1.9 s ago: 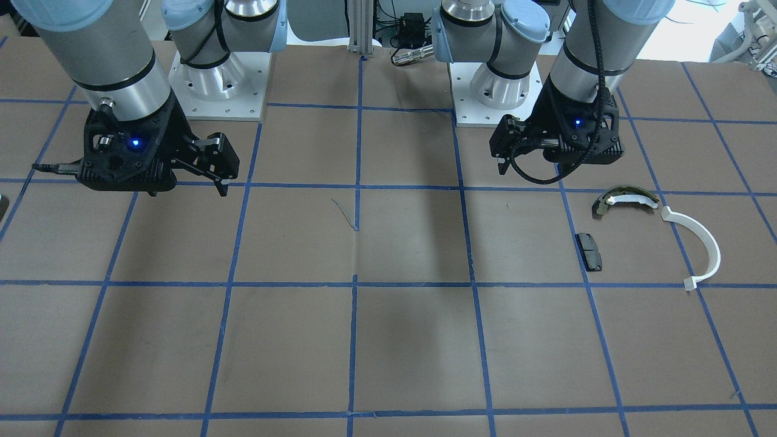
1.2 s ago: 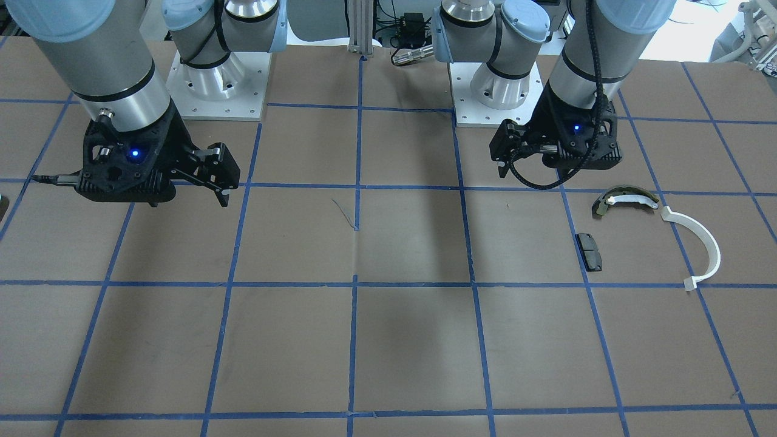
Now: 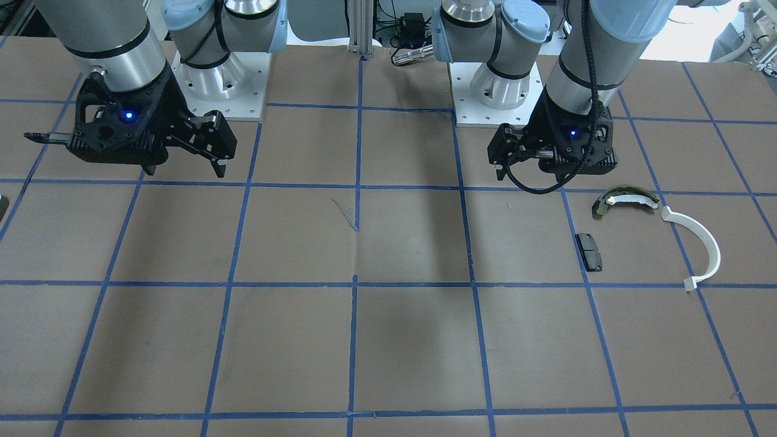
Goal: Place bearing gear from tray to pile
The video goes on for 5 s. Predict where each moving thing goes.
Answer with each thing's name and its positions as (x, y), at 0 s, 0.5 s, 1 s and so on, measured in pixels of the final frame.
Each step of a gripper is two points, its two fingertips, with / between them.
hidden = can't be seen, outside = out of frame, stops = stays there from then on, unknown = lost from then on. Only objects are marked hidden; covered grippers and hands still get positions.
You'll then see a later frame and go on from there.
robot's left gripper: (553, 179)/(500, 177) (553, 180)/(500, 179) (552, 190)/(499, 189) (554, 197)/(501, 195) (555, 196)/(501, 194) (554, 196)/(501, 195) (553, 197)/(500, 196) (554, 200)/(502, 199) (554, 201)/(501, 200) (554, 201)/(501, 200) (566, 200)/(513, 201)
robot's right gripper: (221, 173)/(158, 170) (204, 173)/(140, 170) (100, 188)/(33, 186) outside outside outside outside outside outside outside outside

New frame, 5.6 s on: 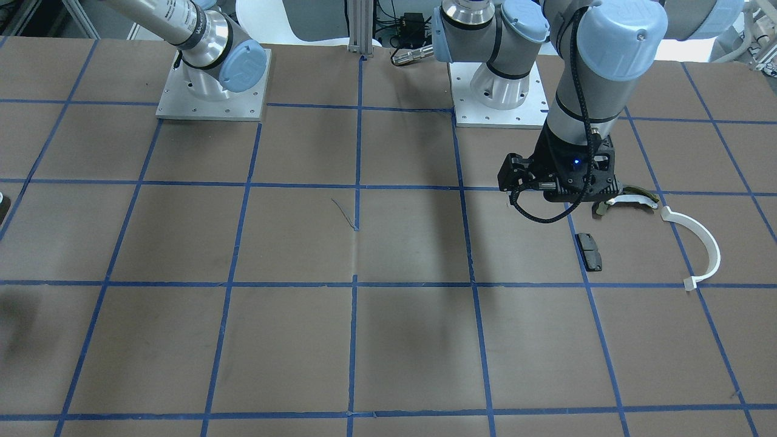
robot's left gripper: (566, 200)/(513, 202) (567, 198)/(513, 199) (554, 192)/(501, 191) (550, 181)/(497, 179) (548, 182)/(497, 180) (548, 187)/(497, 186) (531, 198)/(481, 196) (478, 214)/(430, 210) (422, 236)/(379, 231) (407, 245)/(367, 240) (396, 255)/(364, 251)
robot's right gripper: outside (21, 296)/(5, 299) (170, 295)/(156, 298) (310, 264)/(297, 265) (373, 249)/(362, 249) (387, 247)/(369, 246) (355, 263)/(308, 265) (242, 258)/(186, 267) (104, 246)/(40, 262) outside outside

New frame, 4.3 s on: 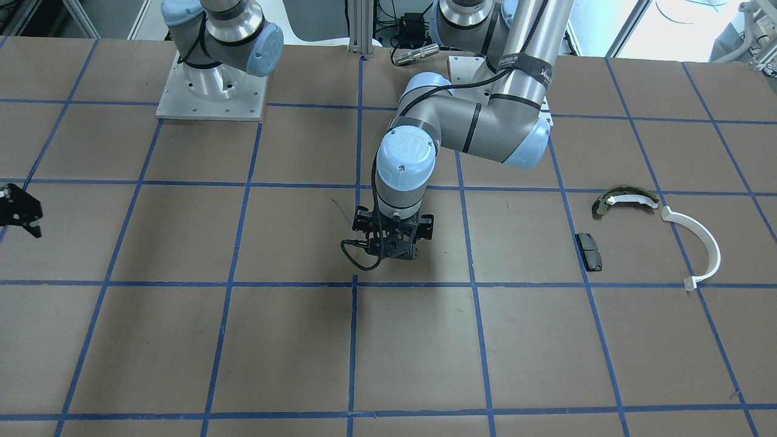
robot's left gripper: (412, 241)/(370, 235) (400, 251)/(364, 246) (392, 256)/(368, 252) (386, 254)/(375, 253) (404, 262)/(393, 261) (513, 290)/(501, 290) (616, 280)/(605, 280) (635, 254)/(626, 254) (628, 247)/(619, 247) (630, 245)/(619, 245) (649, 246)/(615, 246)
robot's right gripper: (42, 235)/outside outside outside outside outside outside outside outside stops

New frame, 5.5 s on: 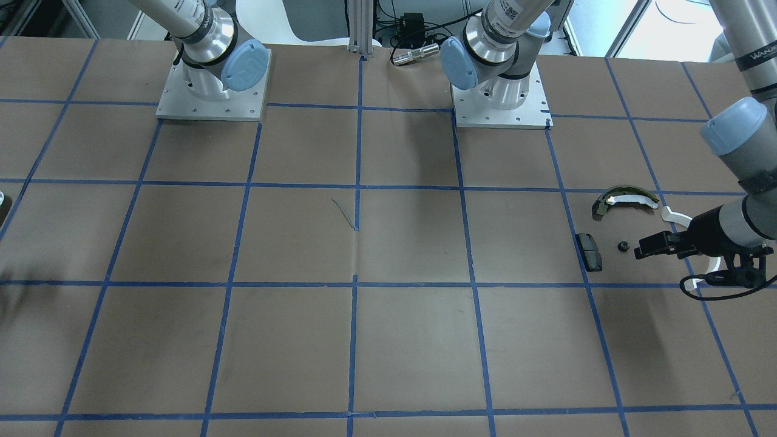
robot's left gripper: (674, 255)/(635, 255) (660, 259)/(618, 261) (653, 258)/(610, 259) (651, 258)/(608, 259) (643, 261)/(599, 261) (614, 267)/(569, 263) (546, 268)/(499, 262) (462, 264)/(416, 258) (412, 260)/(369, 253) (405, 250)/(364, 244) (397, 252)/(369, 247)
robot's right gripper: outside (51, 275)/(38, 284) (225, 278)/(212, 284) (347, 247)/(335, 249) (390, 242)/(379, 243) (396, 247)/(371, 247) (355, 251)/(306, 251) (255, 209)/(196, 207) (228, 180)/(167, 176) stops

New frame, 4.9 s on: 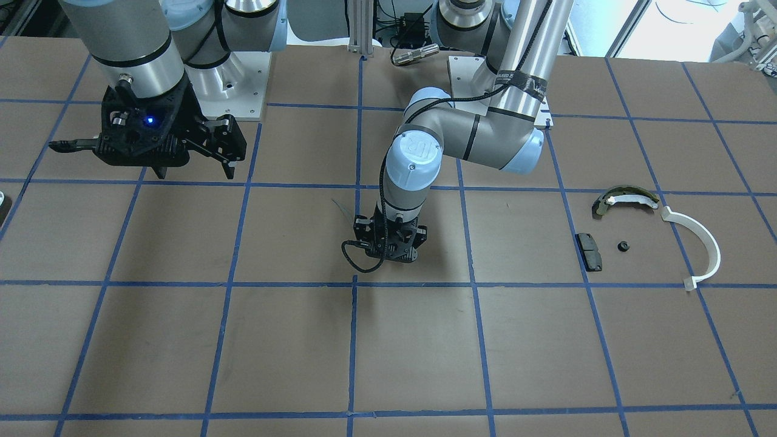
robot's left gripper: (399, 251)/(367, 246) (388, 251)/(377, 249) (392, 253)/(382, 251) (445, 267)/(435, 266) (567, 273)/(556, 273) (635, 252)/(626, 251) (649, 243)/(641, 243) (641, 242)/(633, 242) (646, 243)/(630, 243) (672, 251)/(634, 250) (643, 250)/(595, 245)

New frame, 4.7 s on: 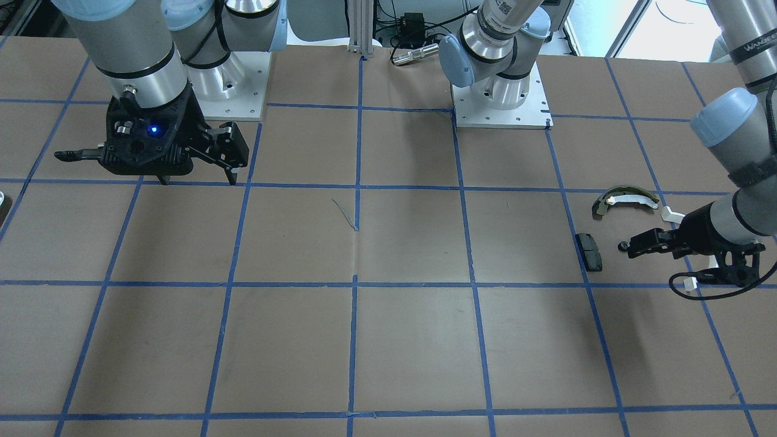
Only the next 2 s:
robot's left gripper: (670, 254)/(629, 253) (618, 245)/(567, 238) (535, 209)/(481, 196) (515, 164)/(460, 149) (554, 157)/(499, 144)
robot's right gripper: (233, 180)/(172, 180) (230, 180)/(169, 180) (228, 180)/(166, 179) (221, 168)/(158, 168) (221, 165)/(158, 165)

